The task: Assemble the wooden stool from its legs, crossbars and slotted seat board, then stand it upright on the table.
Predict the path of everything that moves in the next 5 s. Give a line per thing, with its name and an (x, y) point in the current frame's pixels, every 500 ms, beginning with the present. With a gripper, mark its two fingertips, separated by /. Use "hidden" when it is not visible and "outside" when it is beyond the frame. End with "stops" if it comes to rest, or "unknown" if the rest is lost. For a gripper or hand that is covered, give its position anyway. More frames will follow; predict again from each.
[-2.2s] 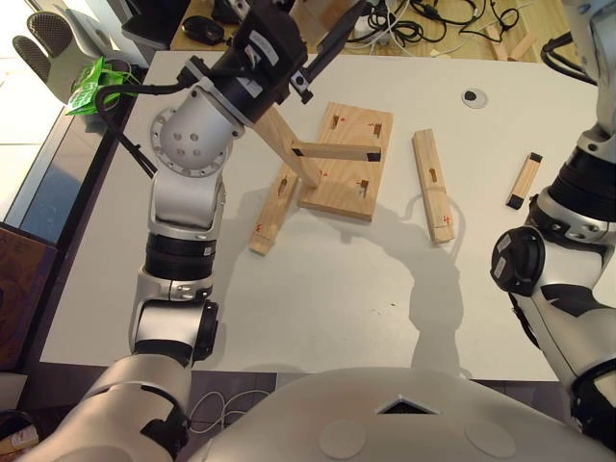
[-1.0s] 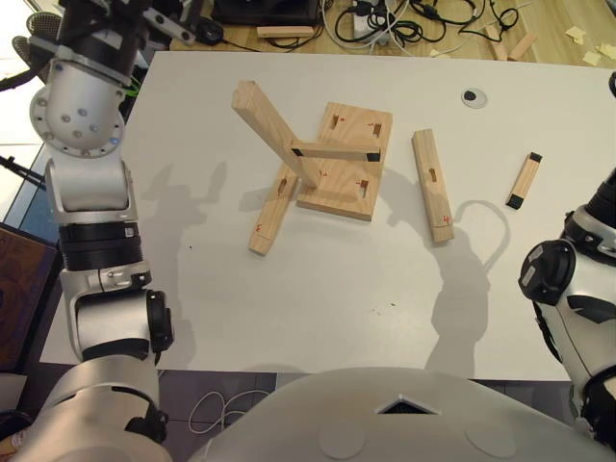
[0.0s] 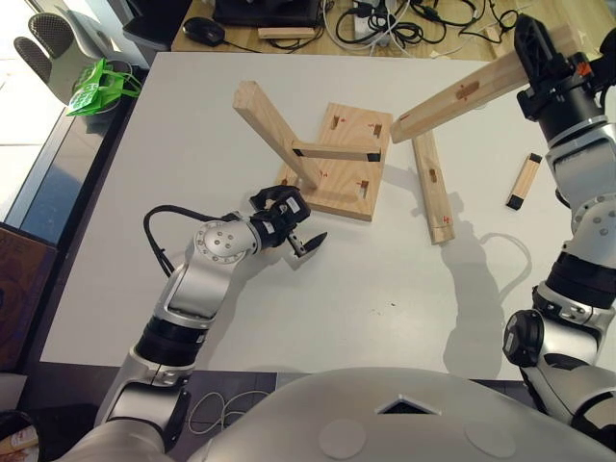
slotted wooden seat board: (346, 161) (346, 161) (351, 161) (353, 160) (356, 161) (360, 162) (364, 162) (364, 164) (363, 163) (364, 160) (367, 156)
wooden leg marked 1: (277, 135) (277, 135) (290, 140) (311, 148) (323, 151) (332, 152) (341, 153) (344, 154) (344, 151) (348, 146) (358, 142)
wooden leg marked 2: (486, 84) (478, 86) (475, 89) (467, 116) (462, 122) (457, 122) (453, 122) (448, 122) (442, 123) (443, 118) (448, 107)
black-tipped wooden crossbar: (337, 151) (337, 151) (350, 153) (369, 151) (379, 150) (387, 149) (394, 148) (396, 148) (394, 146) (396, 143) (401, 138)
left gripper: (327, 232)/(286, 186) (331, 225)/(288, 183) (340, 232)/(294, 195) (356, 236)/(305, 202) (358, 230)/(306, 197) (357, 222)/(304, 189) (355, 214)/(302, 181) (357, 211)/(304, 177) (359, 208)/(306, 173) stops
right gripper: (521, 14)/(542, 25) (516, 15)/(537, 25) (511, 23)/(532, 31) (496, 57)/(517, 66) (483, 66)/(504, 74) (470, 67)/(493, 74) (457, 68)/(481, 73) (446, 70)/(470, 73) (437, 75)/(461, 75) (433, 88)/(464, 87) (427, 105)/(469, 102)

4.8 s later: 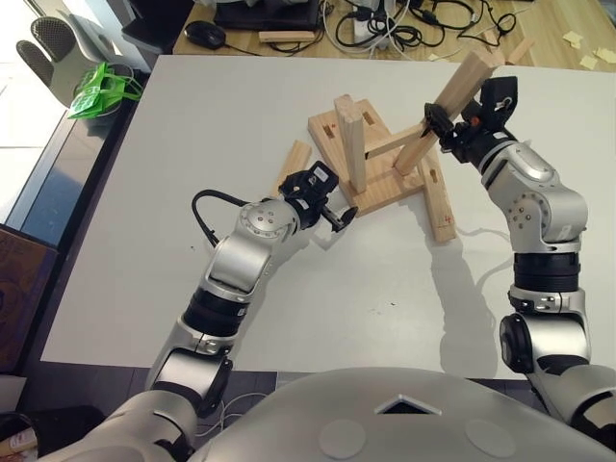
slotted wooden seat board: (366, 157) (368, 154) (369, 153) (369, 154) (369, 154) (370, 154) (376, 155) (406, 182) (417, 204) (403, 206) (386, 205)
wooden leg marked 1: (352, 142) (366, 142) (372, 143) (373, 143) (375, 143) (378, 143) (402, 144) (501, 146) (531, 142) (503, 130) (466, 111)
wooden leg marked 2: (446, 111) (452, 102) (454, 99) (454, 100) (455, 99) (458, 97) (463, 91) (464, 84) (446, 88) (409, 91) (365, 93)
wooden leg marked 4: (436, 186) (442, 184) (445, 183) (445, 183) (445, 183) (447, 183) (450, 183) (478, 179) (494, 177) stops
black-tipped wooden crossbar: (398, 141) (406, 135) (410, 133) (411, 133) (412, 132) (415, 132) (429, 126) (477, 124) (480, 129) (449, 125) (412, 117)
left gripper: (357, 207)/(304, 171) (357, 206)/(304, 171) (349, 181)/(294, 153) (336, 142)/(278, 124) (304, 118)/(246, 112) (244, 118)/(191, 126) (196, 119)/(146, 137) (198, 122)/(147, 139) (202, 124)/(151, 140) (204, 123)/(154, 138) (205, 120)/(155, 136)
right gripper: (427, 105)/(469, 102) outside outside outside outside outside (341, 135)/(392, 108) (435, 114)/(528, 102) (450, 102)/(514, 88) outside outside

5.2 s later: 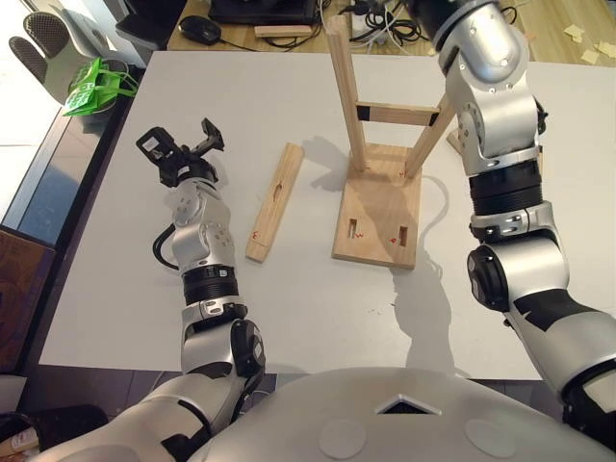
wooden leg marked 4: (495, 177) (495, 177) (494, 177) (486, 175) (479, 175) stops
black-tipped wooden crossbar: (534, 175) (534, 175) (534, 175) (534, 175) (534, 175) (534, 175) (543, 176) (556, 142) hidden hidden hidden
left gripper: (205, 119)/(155, 135) (199, 123)/(149, 139) (187, 135)/(138, 152) (188, 135)/(139, 152) (189, 133)/(140, 150) (190, 132)/(141, 148) (192, 134)/(143, 149) (188, 124)/(138, 141) outside outside outside
right gripper: outside outside (576, 220)/(602, 205) (526, 212)/(551, 208) (515, 204)/(541, 202) (518, 192)/(551, 193) (535, 197)/(550, 193) (546, 168)/(564, 167) outside (411, 0)/(445, 0) (383, 0)/(410, 0)

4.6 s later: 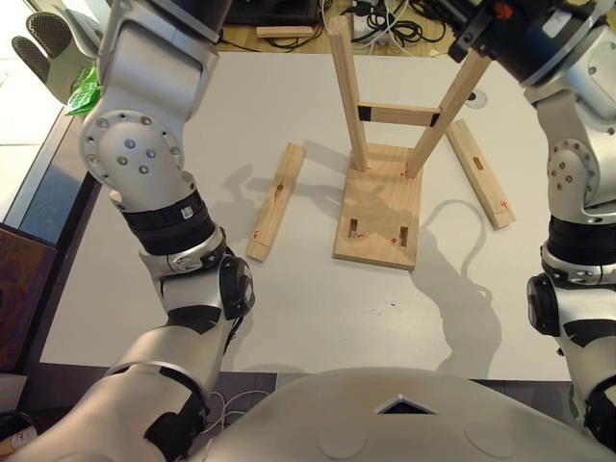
wooden leg marked 3: (277, 201) (277, 201) (277, 201) (277, 201) (277, 201) (277, 201) (278, 202) (287, 191) (298, 178) (302, 172) (282, 166)
black-tipped wooden crossbar: hidden hidden hidden hidden (284, 52) (262, 155) (266, 164) (279, 155) (294, 141) (299, 136) (295, 147)
left gripper: outside outside outside outside (269, 2)/(245, 0) (261, 123)/(245, 111) (268, 137)/(256, 126) (282, 130)/(271, 119) (297, 119)/(286, 108) (305, 60)/(274, 53) (310, 59)/(265, 57)
right gripper: (411, 0)/(445, 0) (382, 0)/(409, 0) (378, 0)/(408, 0) (380, 23)/(417, 17) (401, 140)/(432, 100) (400, 194)/(423, 173) (400, 182)/(424, 167) (401, 173)/(428, 159) (401, 165)/(430, 151) (401, 161)/(431, 147) (398, 160)/(429, 146)

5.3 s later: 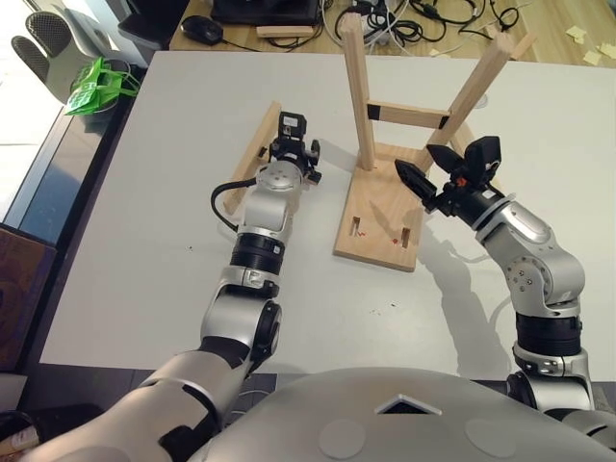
slotted wooden seat board: (383, 206) (383, 206) (383, 206) (383, 206) (383, 206) (383, 206) (383, 206) (382, 206) (379, 205) (365, 199) (363, 198)
wooden leg marked 1: (463, 106) (463, 106) (463, 106) (463, 106) (463, 106) (463, 106) (462, 106) (461, 106) (458, 107) (452, 112) (450, 114)
wooden leg marked 2: (360, 91) (360, 91) (360, 91) (360, 91) (360, 91) (360, 91) (359, 92) (358, 92) (357, 90) (359, 81) (359, 79)
wooden leg marked 3: (252, 157) (253, 159) (253, 160) (253, 162) (242, 144) (213, 96) (209, 68) (244, 70) (273, 79) (273, 118) (273, 132)
black-tipped wooden crossbar: (290, 165) (291, 167) (290, 172) (289, 178) (279, 160) (254, 108) (255, 75) (297, 70) (330, 78) (326, 133) (325, 145)
left gripper: (316, 142)/(281, 138) (288, 78)/(233, 63) (282, 105)/(241, 91) (276, 131)/(249, 120) (257, 126)/(238, 117) (217, 73)/(196, 66) (206, 41)/(184, 36) (239, 38)/(215, 41) (266, 47)/(242, 54) (272, 99)/(250, 103) (273, 116)/(251, 121)
right gripper: (396, 160)/(426, 145) (394, 162)/(424, 147) (387, 165)/(418, 149) (380, 168)/(412, 150) (378, 166)/(410, 148) (384, 157)/(416, 139) (393, 168)/(421, 152) (407, 207)/(425, 196) (416, 236)/(427, 229) (408, 222)/(418, 216) (405, 216)/(415, 211)

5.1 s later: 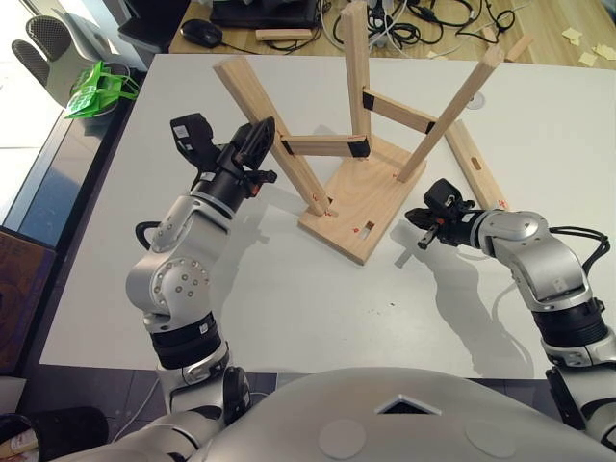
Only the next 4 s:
slotted wooden seat board: (363, 198) (364, 199) (365, 200) (363, 198) (363, 198) (362, 198) (363, 196) (368, 194) (373, 191)
wooden leg marked 1: (450, 114) (450, 111) (450, 110) (450, 114) (450, 114) (450, 114) (451, 111) (453, 106) (455, 100)
wooden leg marked 3: (272, 134) (280, 133) (287, 132) (292, 130) (296, 129) (296, 126) (301, 125) (311, 125) (321, 125)
black-tipped wooden crossbar: (325, 145) (333, 142) (341, 142) (348, 154) (351, 154) (352, 154) (356, 153) (366, 152) (375, 150)
left gripper: (272, 117)/(251, 123) (280, 115)/(260, 121) (289, 113)/(268, 119) (298, 115)/(275, 118) (302, 113)/(279, 116) (304, 112)/(280, 115) (308, 112)/(286, 113) (319, 111)/(298, 113) (330, 111)/(309, 112)
right gripper: (405, 215)/(415, 210) (403, 215)/(413, 210) (400, 215)/(411, 210) (400, 217)/(411, 213) (400, 220)/(410, 216) (397, 221)/(407, 216) (393, 216)/(404, 211) (390, 202)/(401, 197) (388, 189)/(398, 183)

